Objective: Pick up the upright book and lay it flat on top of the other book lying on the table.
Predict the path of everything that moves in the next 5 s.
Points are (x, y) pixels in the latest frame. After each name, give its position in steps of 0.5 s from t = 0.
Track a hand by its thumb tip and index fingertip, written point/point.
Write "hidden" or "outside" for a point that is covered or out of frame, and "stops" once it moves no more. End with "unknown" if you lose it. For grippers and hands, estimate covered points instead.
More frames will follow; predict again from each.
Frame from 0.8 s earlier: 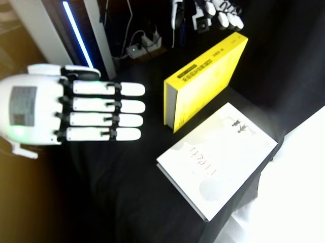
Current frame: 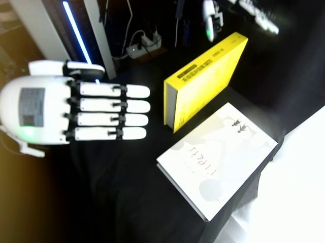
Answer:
yellow book: (203, 81) (196, 75) (188, 69) (181, 64) (178, 62) (177, 61) (176, 59) (180, 56) (193, 74) (211, 107) (230, 139)
left white robot hand: (104, 71)/(149, 92) (103, 69)/(149, 88) (103, 67)/(148, 81) (115, 49)/(160, 51) (142, 28)/(185, 16) (145, 44)/(181, 42) (148, 54)/(176, 60) (144, 41)/(174, 45) (156, 59)/(188, 65) (179, 98)/(211, 107) (203, 137)/(234, 149)
right white robot hand: (211, 40)/(267, 28) (201, 33)/(237, 36) (191, 26)/(213, 40) (186, 18)/(208, 30) (184, 11)/(206, 19) outside outside outside outside outside (174, 27)/(237, 18)

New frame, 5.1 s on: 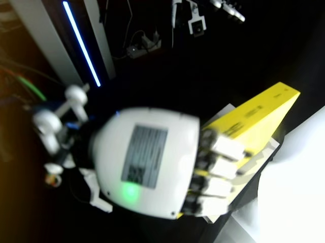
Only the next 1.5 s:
yellow book: (234, 146) (233, 148) (232, 150) (231, 152)
left white robot hand: (207, 144)/(239, 158) (191, 125)/(229, 144) (175, 105)/(219, 129) (166, 94)/(213, 120)

